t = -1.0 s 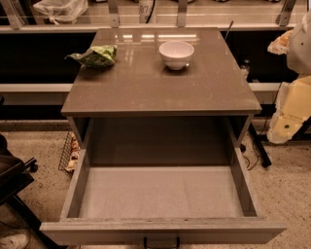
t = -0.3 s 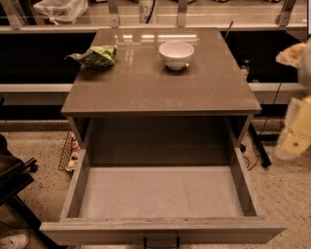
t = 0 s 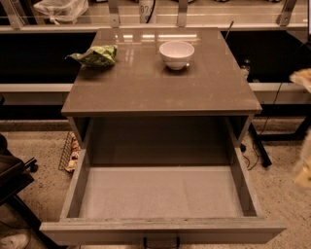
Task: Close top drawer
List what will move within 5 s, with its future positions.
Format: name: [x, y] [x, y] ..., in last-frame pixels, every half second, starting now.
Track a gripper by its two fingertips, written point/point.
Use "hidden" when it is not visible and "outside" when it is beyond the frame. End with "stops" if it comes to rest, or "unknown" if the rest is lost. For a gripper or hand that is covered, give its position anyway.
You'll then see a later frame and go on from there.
gray top drawer with black handle: [161, 181] [161, 181] [161, 181] [161, 181] [161, 181] [161, 180] [161, 172] [160, 163] [160, 154] [160, 142] [159, 135]
robot gripper with yellow fingers: [291, 78]/[298, 183] [286, 158]/[280, 212] [272, 230]/[271, 235] [266, 233]/[265, 239] [256, 237]/[255, 243] [237, 235]/[236, 240] [223, 221]/[223, 226] [211, 205]/[210, 209] [201, 191]/[200, 196] [192, 184]/[192, 188] [182, 172]/[181, 177]

